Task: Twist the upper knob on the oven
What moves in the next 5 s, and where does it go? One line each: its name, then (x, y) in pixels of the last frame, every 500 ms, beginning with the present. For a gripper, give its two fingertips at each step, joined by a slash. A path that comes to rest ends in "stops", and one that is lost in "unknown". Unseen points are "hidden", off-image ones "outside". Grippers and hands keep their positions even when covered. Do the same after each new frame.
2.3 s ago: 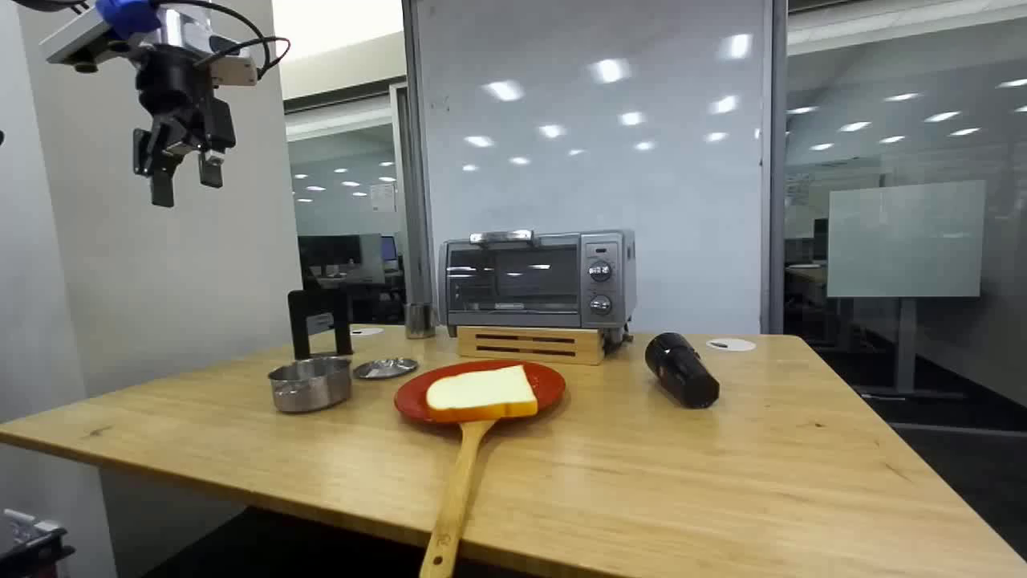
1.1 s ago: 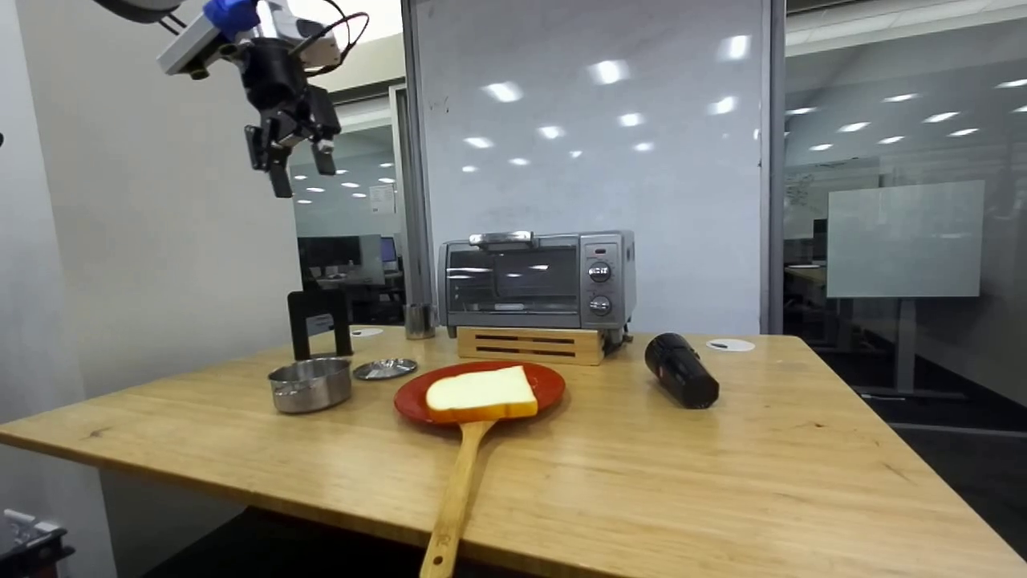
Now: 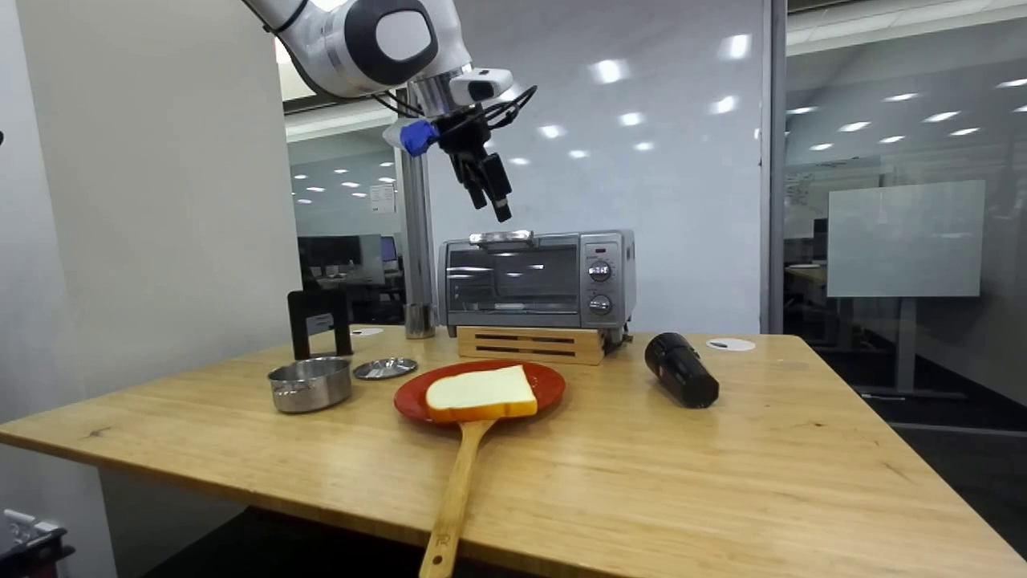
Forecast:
gripper: (507, 217)/(483, 207) (525, 222)/(503, 208) (526, 222)/(504, 208) (545, 219)/(532, 189) (596, 251)/(583, 211) (601, 280)/(585, 238) (593, 280)/(579, 239) stops

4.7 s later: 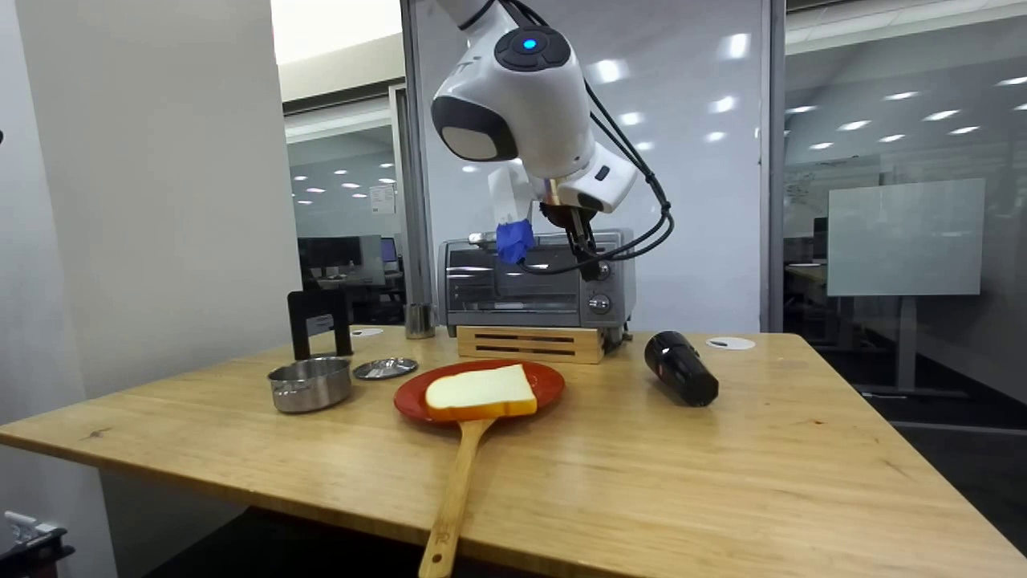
gripper: (593, 280)/(579, 239) (595, 264)/(577, 225) (612, 257)/(592, 215) (612, 266)/(601, 220) (598, 289)/(593, 241) (589, 296)/(587, 249) (589, 294)/(588, 247) (593, 295)/(592, 247) (593, 290)/(593, 255) (592, 278)/(592, 270) (592, 278)/(592, 272)

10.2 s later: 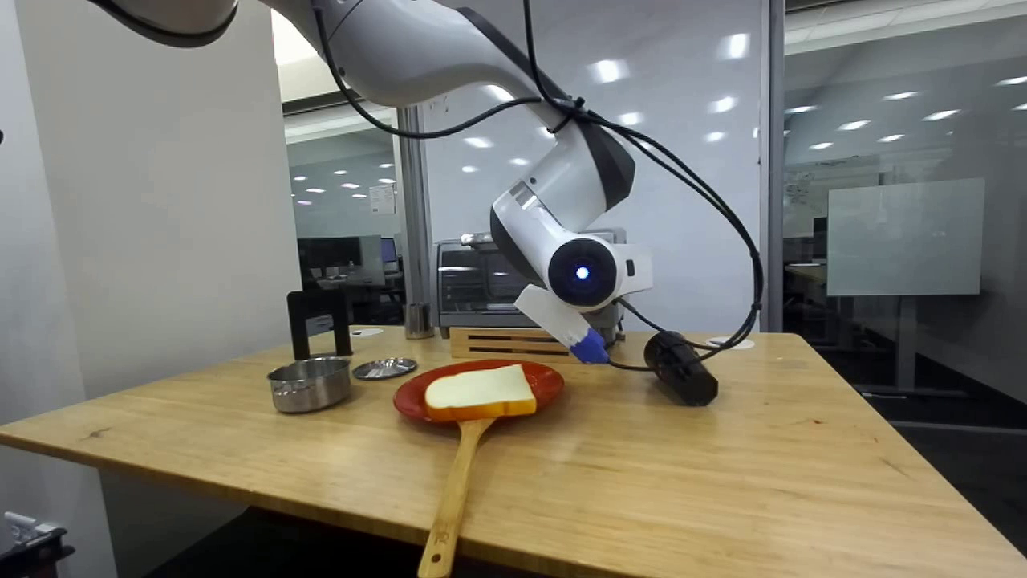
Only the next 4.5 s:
gripper: (589, 282)/(585, 278) (588, 282)/(583, 279) (588, 282)/(566, 274) (597, 279)/(550, 273) (617, 266)/(567, 257) (577, 257)/(539, 240) (515, 265)/(501, 235) (471, 267)/(483, 229) (448, 262)/(480, 221) (444, 262)/(481, 222)

